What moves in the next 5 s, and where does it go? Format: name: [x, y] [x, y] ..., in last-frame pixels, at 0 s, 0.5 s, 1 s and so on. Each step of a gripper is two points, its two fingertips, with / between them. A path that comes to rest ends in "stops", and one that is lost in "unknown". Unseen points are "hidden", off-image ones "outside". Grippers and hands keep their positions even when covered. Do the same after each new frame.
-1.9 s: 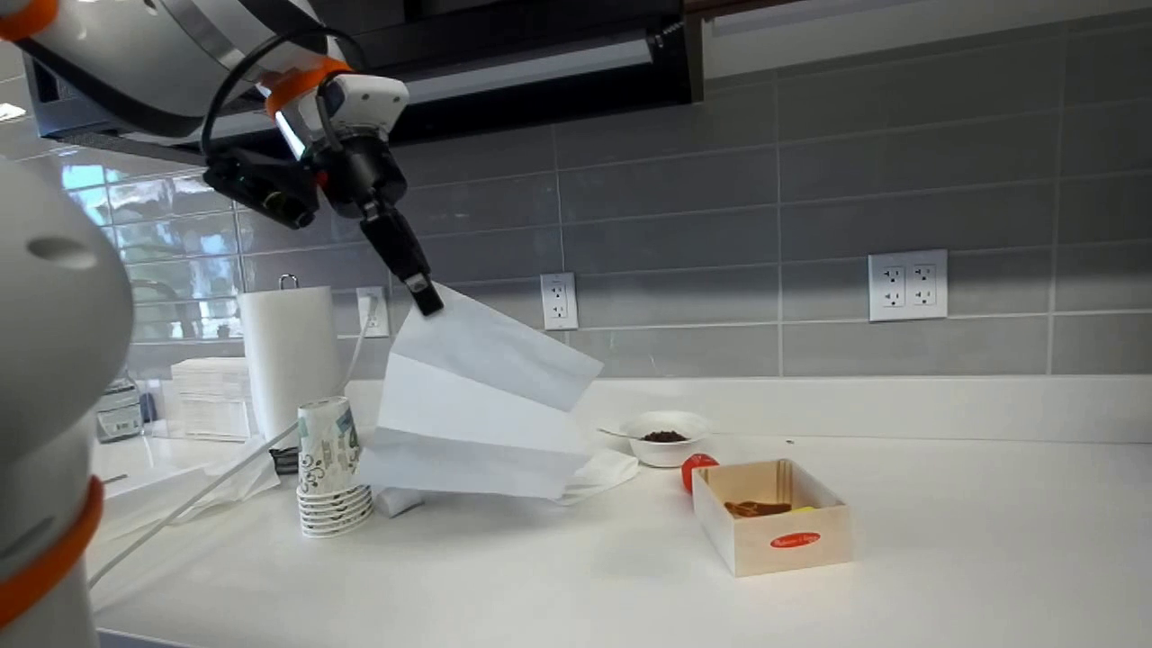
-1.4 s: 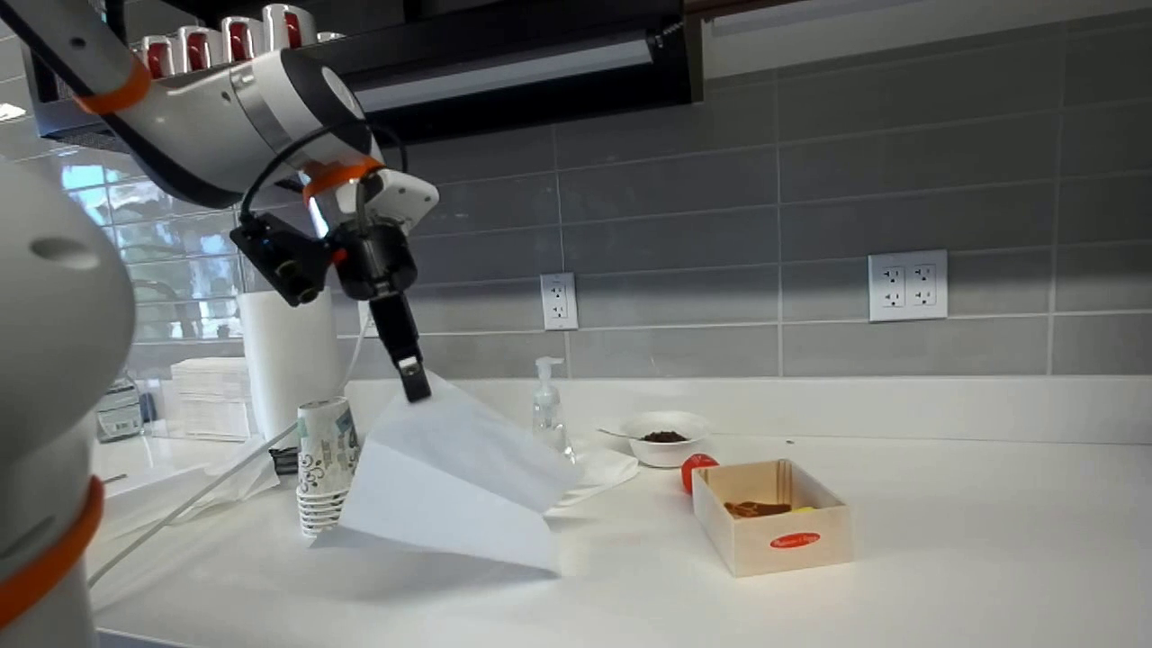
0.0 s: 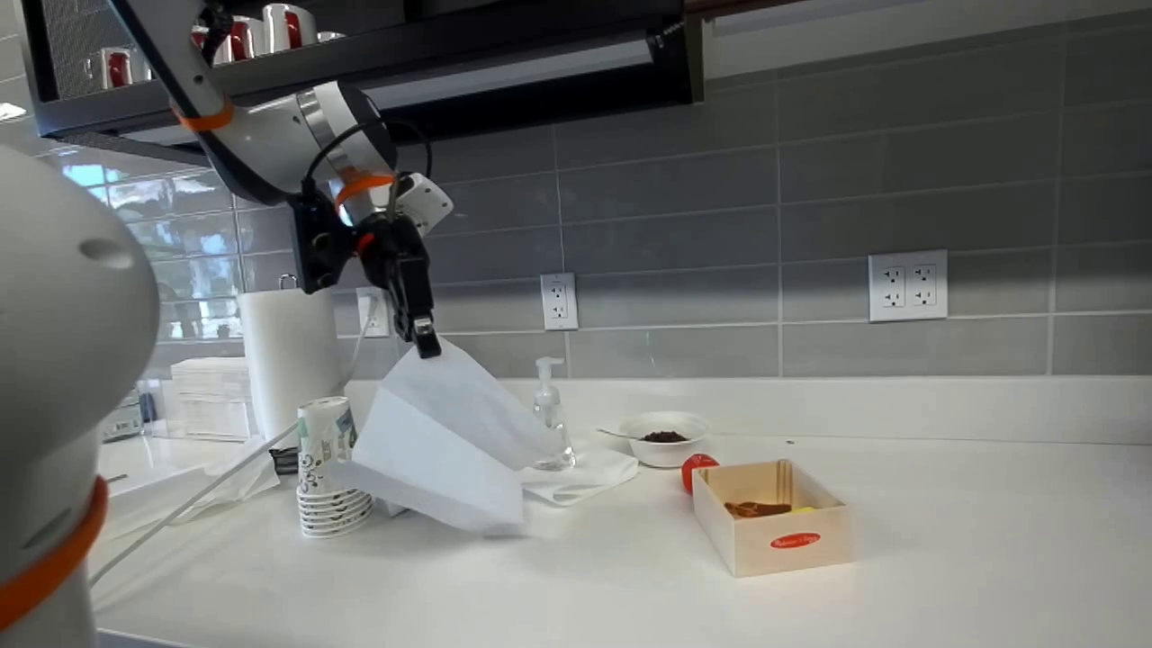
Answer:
white paper towel sheet: [441, 443] [444, 453] [456, 438] [478, 378] [501, 342] [488, 425] [489, 475] [491, 480] [491, 474] [492, 467] [506, 450]
gripper: [438, 353]/[437, 354] [434, 386]/[434, 387] [461, 361]/[461, 362] [484, 278]/[484, 279] [496, 225]/[496, 226] [481, 313]/[481, 314] [461, 414]/[461, 414] [461, 423]/[461, 424] [464, 406]/[464, 406] [469, 404]/[469, 404] [496, 386]/[495, 386]

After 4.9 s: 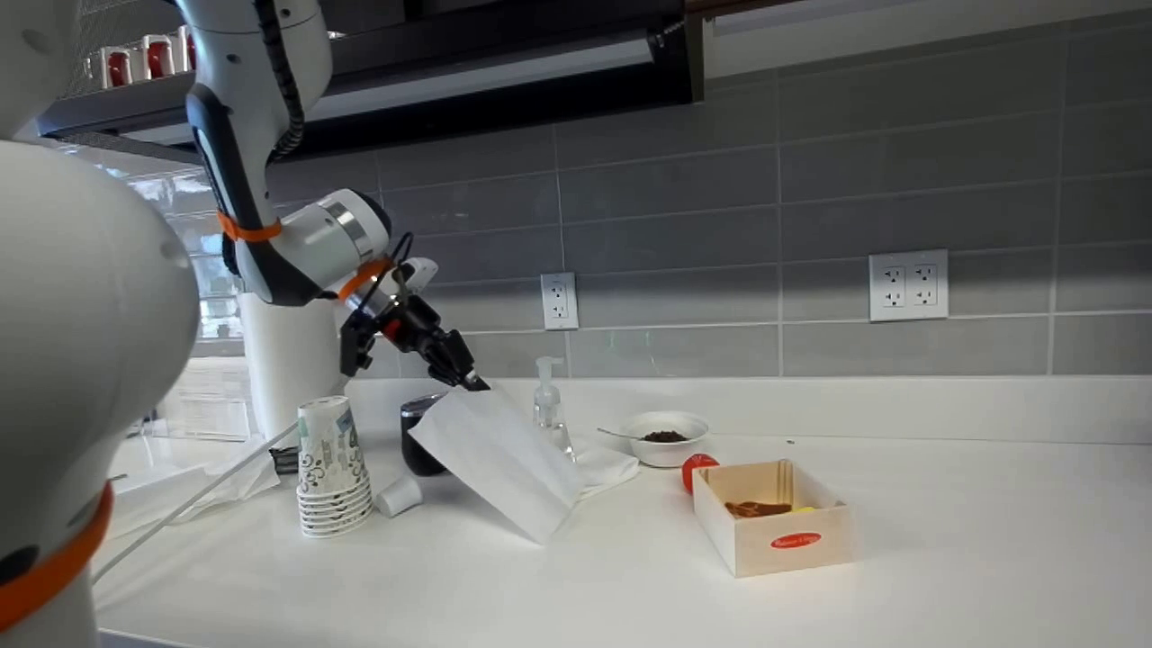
white paper towel sheet: [497, 459] [530, 426] [547, 418] [555, 420] [554, 405] [565, 377] [557, 369] [542, 360] [506, 370] [458, 408] [408, 458]
gripper: [486, 394]/[486, 394] [530, 355]/[529, 355] [564, 335]/[564, 336] [570, 342]/[570, 342] [563, 321]/[563, 321] [549, 307]/[549, 308] [529, 310]/[529, 310] [500, 301]/[500, 301] [448, 317]/[448, 318] [397, 362]/[397, 362] [373, 406]/[373, 406]

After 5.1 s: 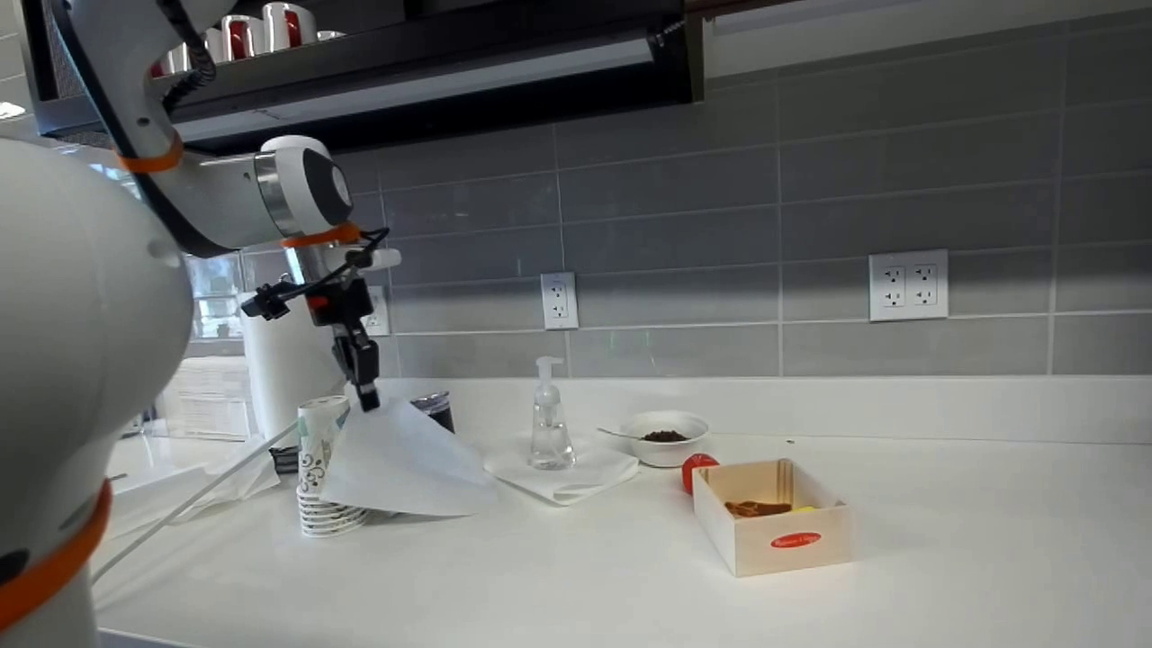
white paper towel sheet: [401, 464] [419, 455] [397, 474] [363, 511] [358, 543] [376, 551] [463, 518] [472, 493] [449, 473] [450, 435] [443, 454]
gripper: [373, 409]/[372, 409] [403, 400]/[403, 400] [397, 393]/[397, 393] [368, 431]/[368, 432] [360, 454]/[361, 454] [374, 459]/[374, 459] [445, 410]/[445, 410] [425, 417]/[425, 417] [401, 400]/[401, 399] [406, 362]/[406, 362] [416, 335]/[414, 333]

